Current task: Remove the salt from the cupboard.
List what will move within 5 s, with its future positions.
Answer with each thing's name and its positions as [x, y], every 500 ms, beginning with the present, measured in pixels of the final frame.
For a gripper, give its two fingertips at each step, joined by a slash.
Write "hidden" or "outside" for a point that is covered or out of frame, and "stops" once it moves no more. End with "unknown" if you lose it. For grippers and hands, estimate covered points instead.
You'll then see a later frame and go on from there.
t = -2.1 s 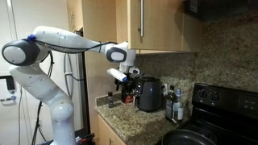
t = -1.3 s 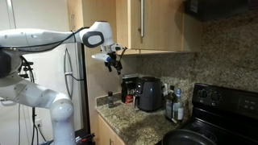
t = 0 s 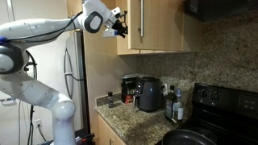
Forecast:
gripper: [134, 36]/[126, 37] [139, 28]/[132, 29] [148, 23]/[141, 25] [150, 23]/[142, 25] [153, 23]/[146, 24] [154, 25]/[147, 26] [157, 25]/[150, 25] [159, 29]/[152, 28] [158, 28]/[154, 28] [159, 27]/[154, 27] [150, 21]/[145, 21]

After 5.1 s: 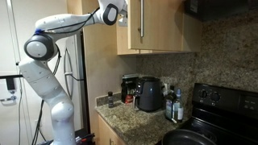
white salt container: hidden [129, 58] [126, 70] [122, 80] [118, 82] [116, 88] [116, 93] [117, 94] [117, 96] [118, 98] [118, 102]
gripper: [148, 22]/[143, 22] [138, 49]/[133, 48] [136, 62]/[131, 60] [130, 73]/[125, 71] [125, 73]/[120, 70] [122, 82]/[117, 79] [122, 84]/[117, 82] [121, 84]/[116, 83] [122, 87]/[117, 85] [122, 90]/[116, 89] [121, 94]/[116, 93]

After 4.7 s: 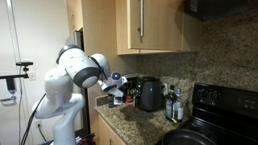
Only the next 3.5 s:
gripper: [122, 90]/[116, 89] [120, 96]/[115, 95] [121, 92]/[116, 91] [123, 94]/[118, 93] [122, 94]/[117, 93] [122, 95]/[115, 93] [122, 94]/[114, 94] [120, 90]/[112, 89]

